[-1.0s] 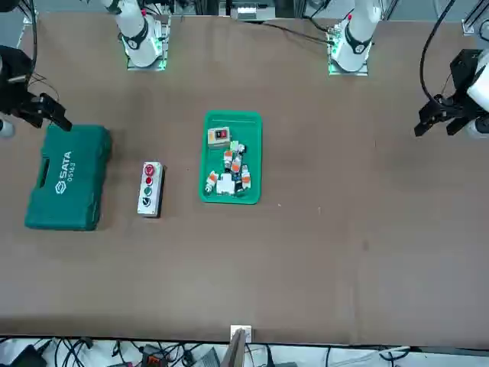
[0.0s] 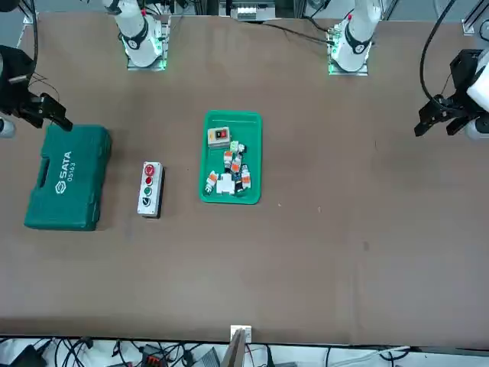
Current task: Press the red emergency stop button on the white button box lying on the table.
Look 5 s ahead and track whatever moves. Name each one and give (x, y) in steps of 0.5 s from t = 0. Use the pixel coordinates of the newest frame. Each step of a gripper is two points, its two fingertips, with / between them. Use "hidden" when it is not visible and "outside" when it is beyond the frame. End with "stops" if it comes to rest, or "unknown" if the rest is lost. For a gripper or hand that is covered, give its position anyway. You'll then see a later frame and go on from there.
left gripper: (71, 129)/(73, 125) (73, 132)/(74, 128) (76, 138)/(77, 134) (79, 138)/(81, 134) (100, 145)/(101, 141) (125, 154)/(127, 151) (142, 167)/(144, 165) (145, 169)/(147, 167) (146, 169)/(148, 167) stops

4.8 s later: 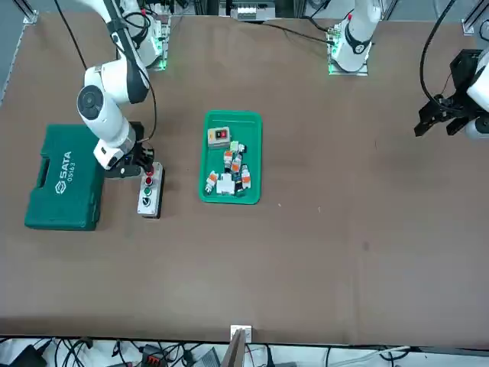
left gripper: (148, 171)/(151, 169) (149, 171)/(151, 170) (150, 171)/(152, 170) (150, 172)/(152, 171) (150, 172)/(152, 171) (142, 165)/(144, 163) (134, 158)/(136, 155) (121, 150)/(123, 148) (95, 143)/(96, 140) (72, 135)/(74, 131) (65, 125)/(67, 122)

